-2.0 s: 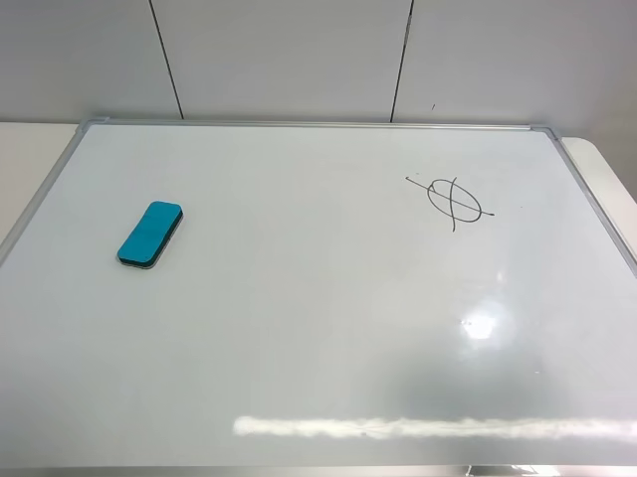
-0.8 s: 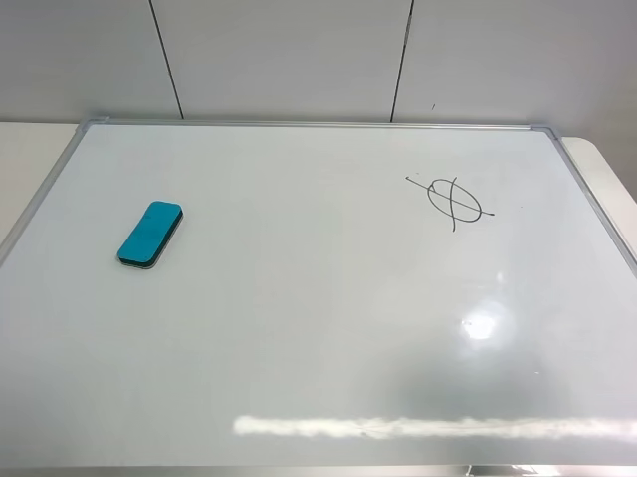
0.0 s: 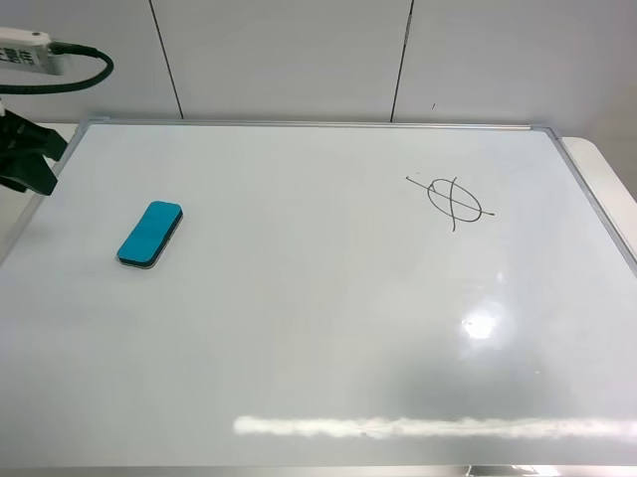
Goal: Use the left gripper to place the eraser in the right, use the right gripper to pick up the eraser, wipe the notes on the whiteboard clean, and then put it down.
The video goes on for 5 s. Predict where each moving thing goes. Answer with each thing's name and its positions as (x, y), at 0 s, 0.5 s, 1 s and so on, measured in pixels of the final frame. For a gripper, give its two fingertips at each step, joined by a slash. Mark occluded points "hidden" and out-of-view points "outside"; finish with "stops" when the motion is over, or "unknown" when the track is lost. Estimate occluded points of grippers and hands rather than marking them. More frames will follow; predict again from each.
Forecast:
blue whiteboard eraser: (150, 235) (150, 235) (150, 235) (150, 235) (173, 232) (227, 243) (302, 260) (375, 278) (405, 277) (433, 275) (434, 279)
left gripper: (49, 195)/(53, 191) (119, 203)/(123, 200) (137, 234)/(141, 231) (151, 235)/(155, 232) (177, 233)/(181, 230) (229, 244)/(233, 241) (289, 266)/(295, 264) (372, 281)/(378, 281) (404, 280)/(410, 280) (435, 278)/(440, 278) (442, 266)/(451, 269)

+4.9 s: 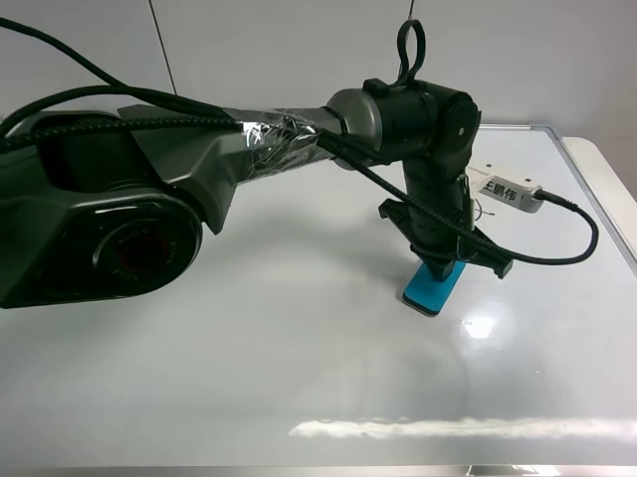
left gripper: (439, 280)/(444, 280) (458, 192)/(491, 208) (440, 174)/(524, 213) outside outside outside outside outside outside outside outside

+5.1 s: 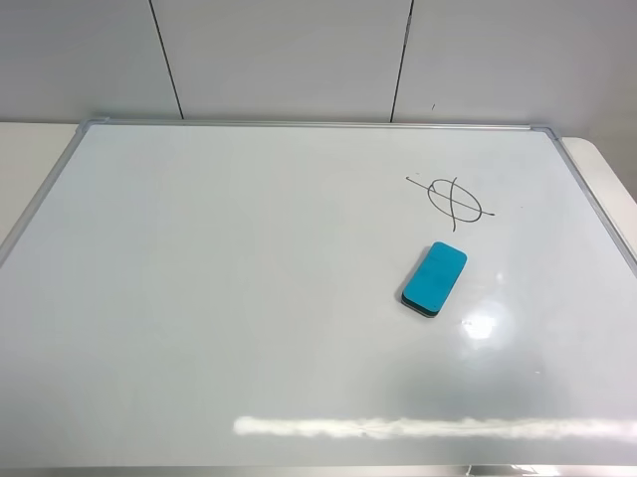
right gripper: outside outside outside outside outside (627, 241)/(635, 245) (574, 216)/(606, 247) (519, 191)/(574, 248) (464, 166)/(542, 249) (479, 190)/(565, 268) (445, 208)/(529, 270)

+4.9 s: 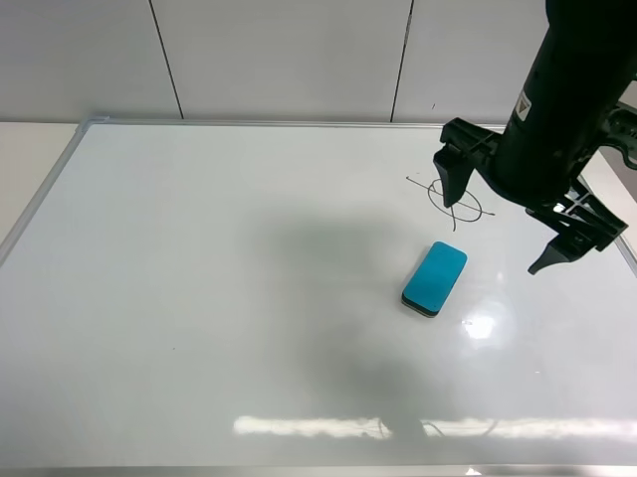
right gripper: (447, 207)/(530, 272) (435, 214)/(520, 261) (404, 223)/(480, 262) (394, 230)/(469, 271) (382, 234)/(456, 275) (382, 249)/(458, 289) (384, 265)/(462, 303) (384, 263)/(460, 301) (382, 261)/(458, 299) (378, 261)/(452, 299) (376, 265)/(448, 303)

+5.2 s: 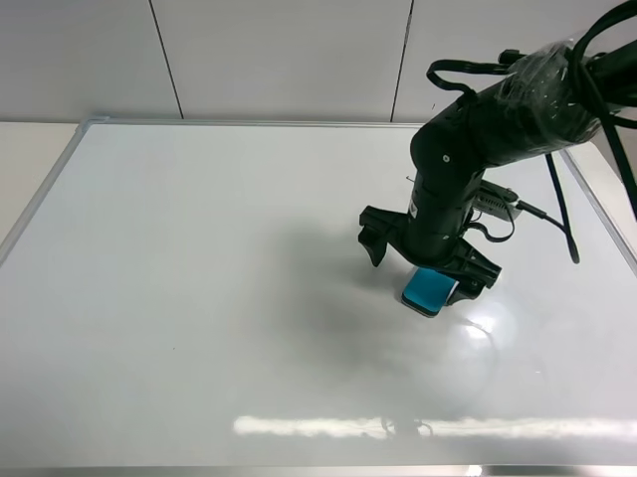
blue whiteboard eraser: (434, 279) (431, 275) (428, 271) (455, 231) (469, 211) (461, 210) (463, 209) (466, 206) (451, 199) (430, 192) (418, 192)
right gripper: (375, 266)/(447, 304) (385, 270)/(442, 300) (394, 273)/(437, 296) (426, 232)/(463, 255) (440, 210)/(475, 234) (432, 210)/(466, 230) (437, 216)/(475, 226) (442, 218)/(482, 223) (429, 211)/(467, 213) (409, 204)/(447, 201) (397, 205)/(434, 201)

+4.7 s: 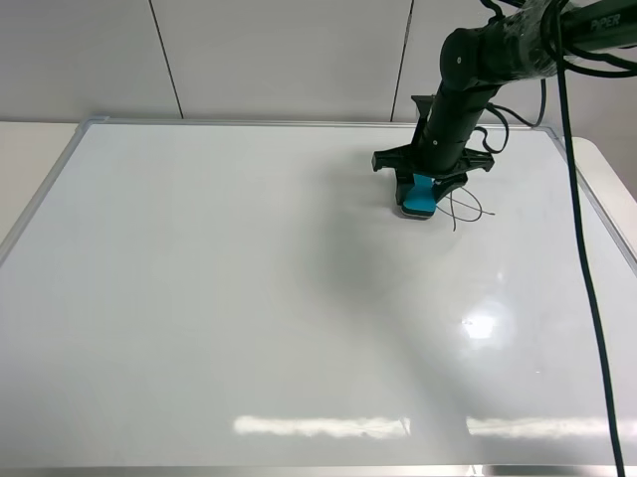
blue whiteboard eraser: (422, 192) (416, 192) (410, 193) (425, 190) (467, 186) (468, 190) (412, 200) (434, 206) (492, 207) (455, 206) (384, 191)
right gripper: (400, 205)/(437, 202) (395, 206)/(432, 201) (391, 207)/(428, 199) (406, 204)/(442, 196) (449, 200)/(485, 194) (451, 205)/(487, 197) (397, 216)/(432, 203) (418, 220)/(454, 211) (476, 219)/(513, 215) (438, 218)/(475, 213) (367, 205)/(403, 197)

